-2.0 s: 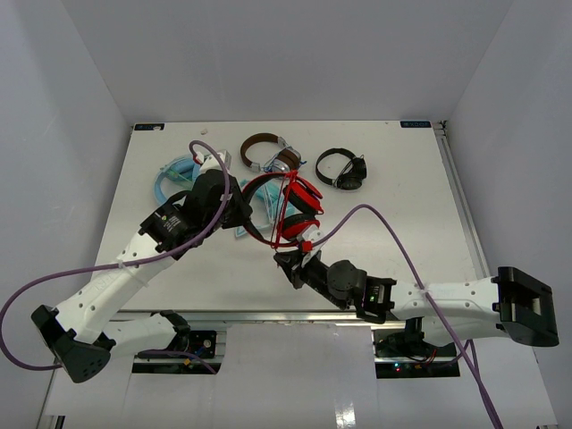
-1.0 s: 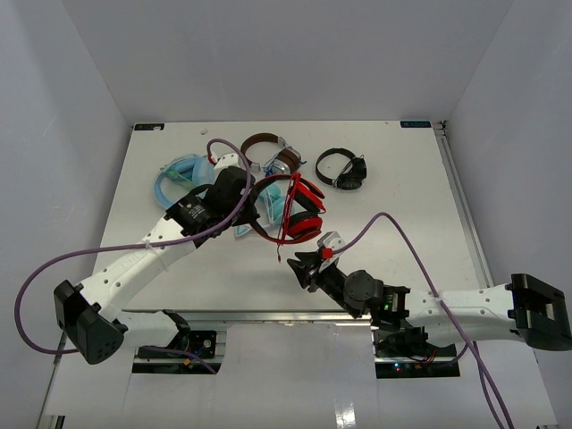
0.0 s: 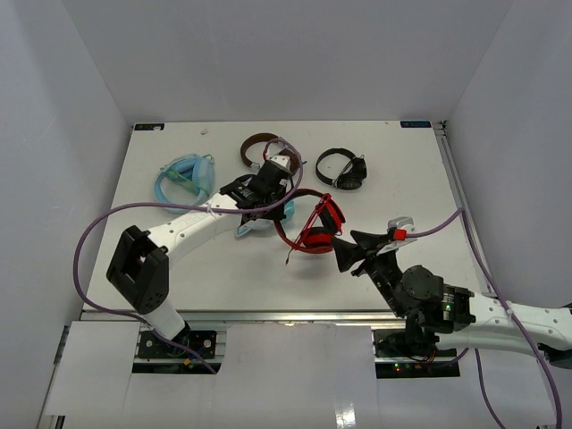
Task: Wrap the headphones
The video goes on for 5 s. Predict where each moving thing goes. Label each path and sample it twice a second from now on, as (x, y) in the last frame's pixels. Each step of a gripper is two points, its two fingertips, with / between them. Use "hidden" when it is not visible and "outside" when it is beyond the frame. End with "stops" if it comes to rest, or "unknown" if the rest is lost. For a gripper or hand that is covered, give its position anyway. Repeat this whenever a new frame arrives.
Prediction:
red headphones with red cable: (309, 222) (328, 207) (331, 195) (332, 192) (331, 191) (327, 186) (330, 193) (331, 194) (333, 200) (340, 207) (345, 208)
robot's left gripper: (277, 212)/(282, 213) (300, 198)/(305, 199) (296, 194)/(301, 194) (300, 194)/(305, 193) (297, 193)/(302, 192) (294, 188)/(298, 186) (298, 196)/(303, 195) (302, 198)/(306, 197) (301, 204)/(306, 203) (316, 211)/(320, 211) (318, 215)/(322, 215)
robot's right gripper: (331, 238)/(350, 231) (332, 239)/(349, 234) (320, 265)/(335, 254) (322, 251)/(337, 239) (321, 250)/(323, 248) (307, 260)/(314, 252) (312, 252)/(322, 242) (312, 250)/(319, 243) (315, 244)/(316, 244) (329, 232)/(330, 231) (339, 227)/(340, 227)

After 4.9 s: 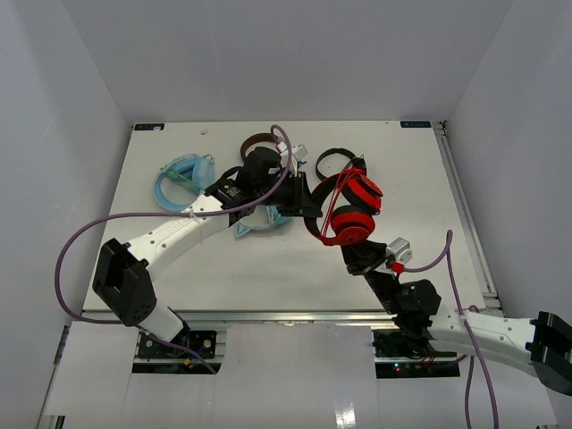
red headphones with red cable: (344, 207) (346, 209) (356, 208) (355, 209) (354, 214) (353, 217) (346, 214) (337, 213) (334, 211) stops
robot's left gripper: (319, 215)/(322, 215) (322, 213)/(326, 214) (340, 194)/(342, 196) (350, 188)/(351, 191) (350, 187)/(350, 191) (349, 198)/(349, 202) (333, 195)/(334, 199) (326, 192)/(327, 195) (323, 186)/(325, 196) (321, 176)/(326, 193) (315, 167)/(326, 190)
robot's right gripper: (338, 228)/(339, 227) (339, 228)/(340, 228) (344, 227)/(345, 227) (341, 227)/(342, 227) (338, 238)/(339, 238) (346, 248)/(347, 248) (340, 240)/(340, 240) (334, 237)/(338, 236) (340, 237)/(349, 235) stops

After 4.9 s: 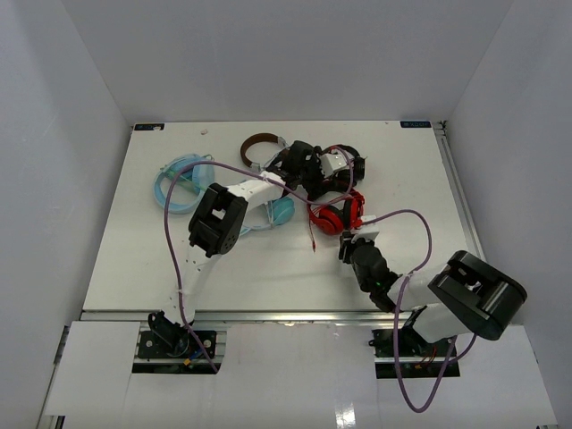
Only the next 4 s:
robot's left gripper: (316, 167)/(326, 190) (316, 158)/(331, 179) (315, 160)/(330, 180) (314, 159)/(330, 179) (295, 153)/(322, 167) (285, 231)/(309, 245) (286, 225)/(307, 239) (261, 213)/(288, 224) (259, 211)/(287, 222)
robot's right gripper: (341, 236)/(352, 234) (342, 234)/(353, 233) (345, 232)/(357, 230) (346, 231)/(358, 229) (323, 205)/(353, 201) (334, 215)/(362, 214) (340, 218)/(368, 216) (336, 220)/(364, 217) (335, 221)/(363, 217)

